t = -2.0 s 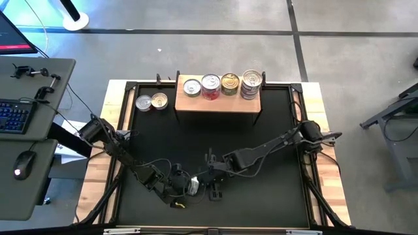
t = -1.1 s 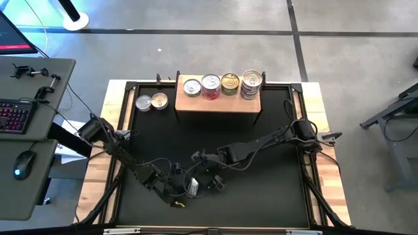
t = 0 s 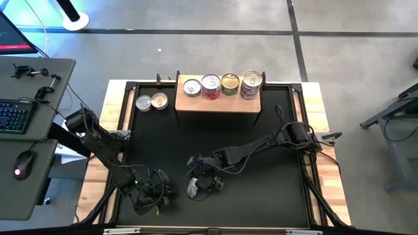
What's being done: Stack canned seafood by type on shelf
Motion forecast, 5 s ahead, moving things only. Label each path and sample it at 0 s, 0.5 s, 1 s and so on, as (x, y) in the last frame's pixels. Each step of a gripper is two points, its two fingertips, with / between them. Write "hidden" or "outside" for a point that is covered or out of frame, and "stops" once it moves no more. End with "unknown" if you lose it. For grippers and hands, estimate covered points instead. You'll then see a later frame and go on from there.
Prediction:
silver can with white label: (193, 188) (193, 188) hidden hidden hidden hidden hidden (172, 134) (186, 86) (186, 90) (189, 87)
left gripper: (176, 192)/(173, 199) (181, 199)/(180, 203) (186, 201)/(185, 204) (190, 201)/(188, 203) (194, 200)/(192, 203) (188, 195)/(187, 198) (175, 187)/(174, 190) (163, 180)/(162, 182) (167, 186)/(166, 189) (178, 172)/(178, 174) (180, 170)/(179, 171)
right gripper: (190, 180)/(198, 195) (191, 181)/(198, 195) (189, 182)/(197, 196) (187, 183)/(194, 198) (184, 184)/(191, 199) (181, 171)/(186, 187) (176, 149)/(179, 165) (172, 127)/(172, 143) (187, 78)/(184, 94) (187, 82)/(184, 98) (189, 78)/(186, 95)

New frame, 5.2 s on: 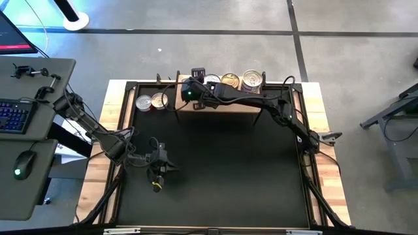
pink can with gold lid: (159, 101) (159, 101) (159, 101) (159, 101) (159, 101) (159, 101) (159, 101) hidden hidden (157, 114) (158, 119)
left gripper: (180, 168)/(180, 170) (181, 168)/(180, 170) (181, 168)/(181, 170) (181, 166)/(180, 168) (178, 161)/(177, 162) (166, 153)/(163, 155) (154, 130)/(147, 131) (162, 115)/(150, 116) (165, 112)/(150, 112) (166, 115)/(151, 118) (166, 120)/(151, 124)
right gripper: (190, 77)/(187, 94) (191, 77)/(187, 94) (191, 77)/(187, 95) (192, 77)/(188, 95) (192, 78)/(188, 98) (197, 84)/(192, 103) (213, 112)/(209, 131) (224, 136)/(223, 155) (228, 145)/(228, 164) stops

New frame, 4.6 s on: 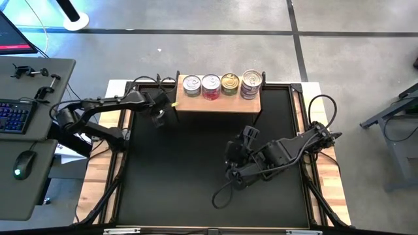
pink can with gold lid: (157, 114) (159, 120) (159, 136) (175, 161) (199, 176) (205, 177) stops
left gripper: (166, 116)/(151, 120) (167, 121)/(152, 125) (167, 136)/(152, 141) (180, 157)/(168, 168) (204, 170)/(192, 184) (207, 168)/(194, 186) (191, 174)/(183, 191) (193, 173)/(186, 189) (199, 171)/(192, 188) stops
right gripper: (227, 144)/(227, 163) (227, 144)/(227, 164) (227, 144)/(227, 164) (230, 152)/(230, 172) (236, 167)/(235, 187) (233, 185)/(232, 204) (221, 177)/(224, 193) (213, 170)/(218, 187) (207, 168)/(213, 186) (203, 167)/(209, 185) (201, 167)/(206, 184)

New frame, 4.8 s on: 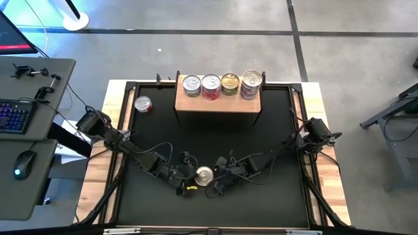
pink can with gold lid: (204, 176) (201, 175) (199, 175) (199, 177) hidden hidden hidden (245, 63) (249, 68) (254, 73) (254, 72)
left gripper: (202, 170)/(195, 187) (198, 171)/(191, 187) (190, 172)/(183, 188) (176, 176)/(170, 191) (175, 178)/(170, 194) (177, 170)/(174, 187) (184, 173)/(182, 181) (203, 164)/(202, 167) stops
right gripper: (202, 167)/(208, 184) (200, 167)/(204, 184) (197, 167)/(201, 184) (190, 169)/(196, 185) (181, 170)/(187, 186) (179, 168)/(185, 183) (201, 118)/(199, 134) (239, 67)/(233, 82) (251, 61)/(244, 76) (256, 66)/(249, 82) (255, 64)/(249, 80)

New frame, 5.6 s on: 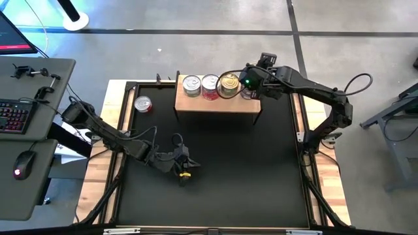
red can with silver lid: (144, 104) (144, 104) (144, 104) (144, 104) (144, 104) (143, 106) (142, 109) (141, 122) (139, 139) (147, 153) (188, 165)
left gripper: (201, 164)/(201, 166) (200, 165)/(199, 167) (199, 165)/(198, 167) (192, 159)/(189, 161) (165, 126)/(154, 128) (154, 114)/(138, 115) (152, 114)/(136, 113) (149, 125)/(133, 122) (147, 142)/(131, 137) (155, 155)/(139, 153) (196, 163)/(182, 171)
right gripper: (255, 63)/(248, 80) (256, 64)/(248, 83) (258, 62)/(248, 83) (258, 66)/(249, 87) (253, 95)/(249, 115) (250, 121)/(247, 140) (249, 144)/(245, 163) (246, 151)/(242, 170) (245, 150)/(241, 169) (245, 149)/(241, 168) (241, 153)/(236, 171)

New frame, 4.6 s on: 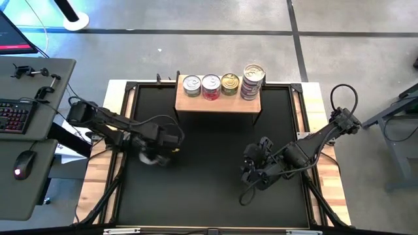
red can with silver lid: (150, 156) (198, 168) hidden (208, 168) stops
left gripper: (158, 158)/(142, 156) (205, 164)/(193, 175) (216, 163)/(202, 176) (198, 163)/(190, 178) (203, 161)/(196, 178) (204, 161)/(197, 178) (207, 159)/(199, 177) (207, 159)/(200, 176) (207, 160)/(200, 177) (206, 161)/(199, 178) (204, 163)/(197, 180)
right gripper: (245, 149)/(241, 168) (240, 153)/(235, 172) (248, 157)/(240, 175) (233, 165)/(229, 184) (217, 164)/(220, 182) (219, 161)/(222, 180) (217, 166)/(222, 183) (206, 159)/(213, 177) stops

